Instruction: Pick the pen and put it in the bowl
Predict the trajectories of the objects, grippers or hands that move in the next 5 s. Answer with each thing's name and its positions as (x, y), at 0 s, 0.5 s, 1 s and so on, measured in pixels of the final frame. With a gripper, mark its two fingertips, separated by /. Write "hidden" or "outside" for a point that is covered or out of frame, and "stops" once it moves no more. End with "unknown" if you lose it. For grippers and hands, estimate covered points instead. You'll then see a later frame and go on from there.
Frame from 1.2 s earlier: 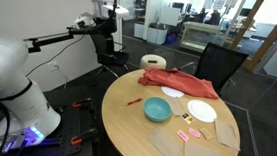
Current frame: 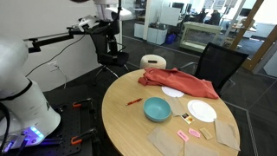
gripper: (116, 62)/(114, 54) (125, 70)/(120, 62) (129, 81)/(123, 72) (129, 81)/(123, 73) (131, 87)/(125, 78) (136, 92)/(130, 85) (139, 98)/(133, 90) (138, 101)/(131, 94) (138, 102)/(131, 95) (139, 104)/(133, 97) (138, 102)/(136, 99)

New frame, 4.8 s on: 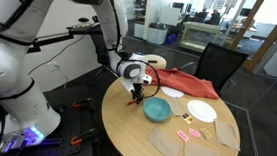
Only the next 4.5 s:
red pen: (134, 102) (136, 97) (137, 92) (138, 87) (145, 87) (152, 93) (157, 98) (157, 103) (157, 107) (157, 111)
gripper: (138, 103)/(134, 99) (138, 101)/(137, 100) (138, 95)/(137, 94) (141, 87)/(140, 86) (150, 87)/(149, 86) (158, 94)/(158, 92) (162, 99)/(162, 98) (163, 104)/(163, 102) (164, 107)/(164, 99) (164, 107)/(163, 96)

